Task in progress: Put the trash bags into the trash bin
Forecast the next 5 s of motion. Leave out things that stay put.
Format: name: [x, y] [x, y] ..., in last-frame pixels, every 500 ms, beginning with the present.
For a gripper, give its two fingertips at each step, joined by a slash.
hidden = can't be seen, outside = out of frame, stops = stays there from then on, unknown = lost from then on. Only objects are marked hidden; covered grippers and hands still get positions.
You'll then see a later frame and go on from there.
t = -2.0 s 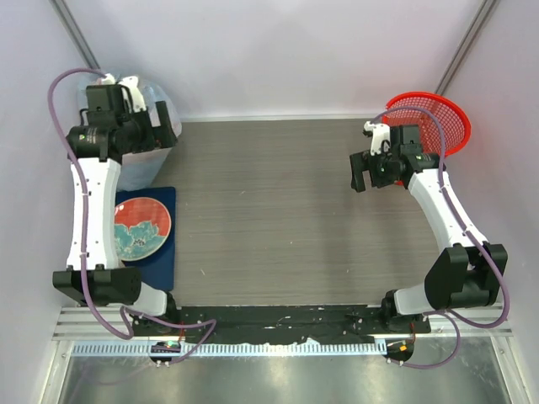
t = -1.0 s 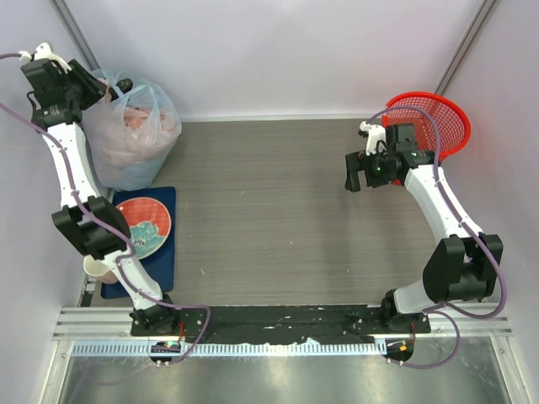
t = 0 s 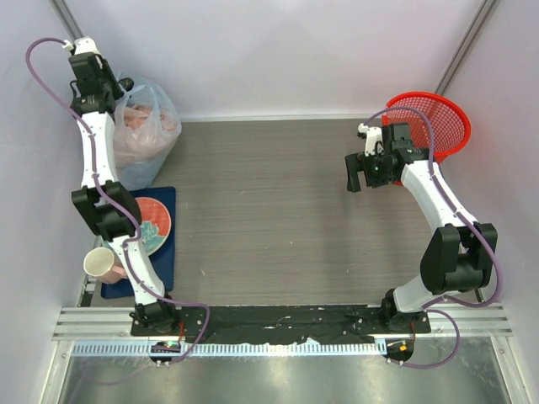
pink plastic bag: hidden hidden hidden hidden [110, 95] [116, 92] [112, 81] [102, 69] [93, 61] [99, 50] [232, 71]
stuffed light blue plastic bag: [129, 129] [129, 129] [130, 129] [131, 129] [133, 129] [140, 128] [145, 127] [140, 127] [134, 127] [130, 129] [129, 129]
robot's left gripper: [105, 89]/[113, 87] [93, 93]/[105, 90] [94, 94]/[108, 91] [103, 93]/[103, 93] [108, 103]/[108, 103] [112, 90]/[112, 90] [92, 56]/[92, 56] [70, 17]/[70, 17] outside outside outside
robot's right gripper: [349, 189]/[374, 182] [349, 189]/[374, 182] [349, 190]/[374, 183] [348, 190]/[374, 183] [346, 186]/[371, 180] [344, 186]/[367, 180] [343, 185]/[367, 179] [342, 186]/[365, 179] [341, 185]/[364, 178] [338, 177]/[362, 170] [336, 153]/[360, 140]

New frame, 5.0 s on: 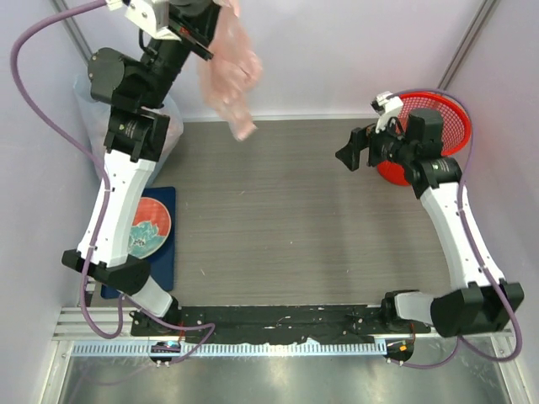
pink plastic bag: [230, 68] [290, 151] [283, 151] [291, 147] [287, 166] [290, 163] [288, 159] [306, 170] [301, 199] [299, 203] [295, 203]
robot's left gripper: outside [292, 83]/[292, 83] [298, 104]/[298, 104] [290, 75]/[291, 75] [229, 127]/[245, 118] [246, 148]/[260, 160] [241, 143]/[241, 143] [282, 176]/[282, 176] [279, 163]/[279, 163] [284, 161]/[284, 162] [286, 161]/[286, 161]
robot's right gripper: [336, 154]/[361, 142] [302, 159]/[321, 135] [295, 176]/[313, 150] [305, 167]/[305, 167] [313, 182]/[313, 182] [311, 185]/[311, 185] [319, 186]/[319, 186] [336, 188]/[353, 185] [341, 163]/[359, 160] [333, 166]/[351, 164] [333, 169]/[349, 176]

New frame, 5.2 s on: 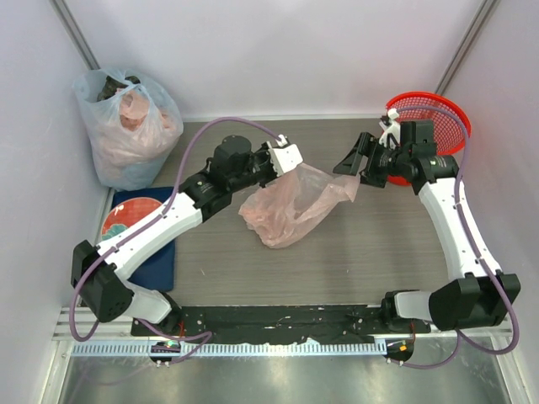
pink plastic bag: [294, 203] [295, 197] [297, 195] [305, 191] [316, 173] [318, 186] [318, 192] [316, 198] [306, 192] [297, 186] [288, 164]
robot's left gripper: [285, 160]/[285, 160] [280, 153]/[280, 153] [280, 155]/[280, 155] [278, 153]/[279, 153] [277, 184]/[280, 201] [247, 211]/[267, 214] [266, 220]/[279, 212] [274, 201]/[274, 201] [239, 165]/[239, 165] [225, 68]/[225, 68] [244, 222]/[244, 222]
robot's right gripper: [334, 171]/[352, 179] [338, 171]/[359, 184] [336, 166]/[351, 179] [347, 166]/[347, 167] [349, 145]/[349, 145] [347, 174]/[347, 174] [348, 176]/[348, 176] [353, 174]/[353, 174] [351, 155]/[351, 155] [347, 64]/[347, 64] [328, 218]/[328, 218]

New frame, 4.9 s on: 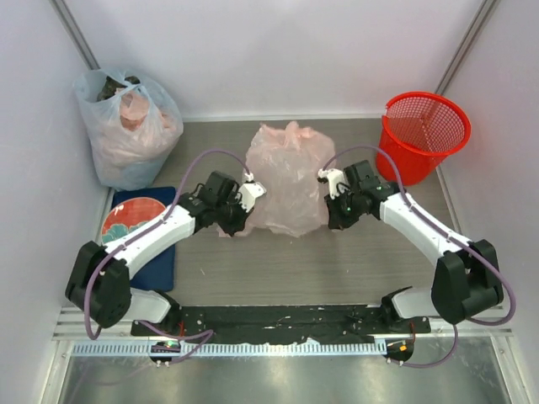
pink plastic bag: [288, 180] [288, 91] [277, 182] [285, 169] [285, 177] [285, 185] [284, 183] [277, 175] [279, 172] [286, 166] [289, 165]
robot's left gripper: [244, 225]/[244, 225] [211, 62]/[211, 62] [255, 202]/[255, 202] [273, 151]/[273, 151] [275, 138]/[275, 138] [278, 135]/[278, 135] [278, 134]/[278, 134] [230, 125]/[238, 124] [262, 146]/[267, 149] [272, 139]/[273, 138] [259, 136]/[259, 136]
robot's right gripper: [329, 224]/[329, 224] [344, 71]/[344, 71] [316, 202]/[316, 202] [297, 138]/[297, 138] [282, 156]/[288, 151] [268, 167]/[274, 159] [265, 163]/[272, 155] [270, 152]/[270, 152] [269, 146]/[269, 146] [273, 139]/[276, 137] [290, 141]/[292, 141]

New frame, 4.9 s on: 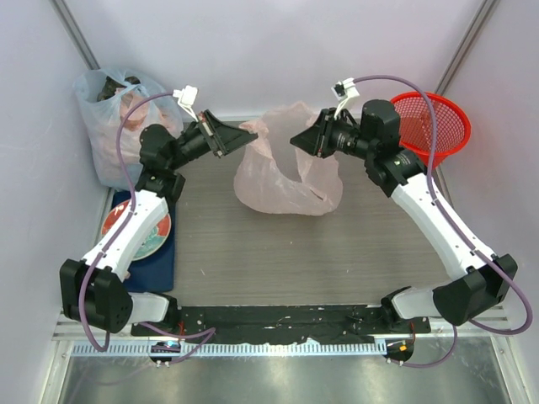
pink plastic bag: [289, 163] [290, 177] [295, 192] [290, 191] [270, 185] [257, 180] [250, 163] [224, 108] [221, 99] [238, 105] [283, 104]
red mesh trash bin: [423, 137] [423, 137] [423, 137] [423, 137] [423, 137] [423, 137] [417, 143] [330, 178] [301, 189] [294, 193] [294, 193]
robot's left gripper: [257, 133]/[257, 133] [272, 148]/[275, 152] [292, 155]/[295, 161] [294, 157]/[294, 157] [266, 147]/[266, 147] [264, 143]/[264, 143] [249, 120]/[249, 120] [228, 66]/[228, 66] [222, 55]/[222, 55] [241, 43]/[241, 43] [295, 45]/[295, 45]
robot's right gripper: [290, 141]/[293, 140] [276, 141]/[279, 140] [267, 144]/[272, 143] [269, 144]/[277, 142] [346, 119]/[369, 111] [394, 155]/[412, 145] [393, 154]/[396, 151] [323, 188]/[325, 185] [294, 212]/[297, 200] [308, 182]/[322, 161] [331, 163]/[350, 137]

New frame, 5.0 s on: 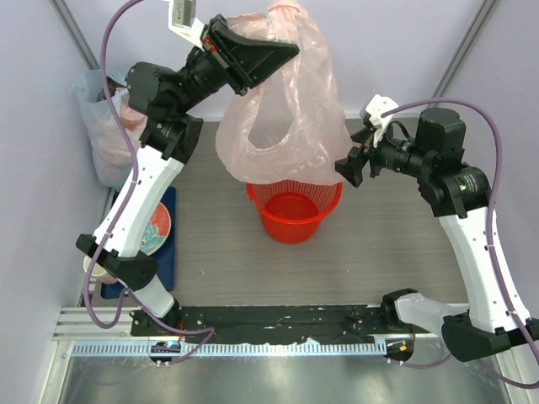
pink plastic bag: [285, 104] [300, 117] [304, 148] [288, 152] [280, 154] [280, 153] [278, 153] [276, 154] [281, 161] [288, 162] [289, 163]
robot's left gripper: [297, 45]/[297, 45] [307, 42]/[307, 43] [286, 99]/[286, 99] [266, 96]/[266, 96] [272, 106]/[272, 106] [273, 108]/[273, 108] [273, 109]/[273, 109] [276, 112]/[276, 112] [283, 126]/[283, 126] [293, 123]/[293, 124] [305, 124]/[305, 124]
robot's right gripper: [331, 164]/[350, 137] [355, 159]/[355, 159] [340, 150]/[340, 150] [307, 165]/[307, 165] [296, 181]/[301, 176] [327, 181]/[338, 170] [324, 187]/[324, 187] [301, 197]/[302, 196] [300, 187]/[310, 180] [322, 180]/[332, 170] [295, 207]/[301, 198]

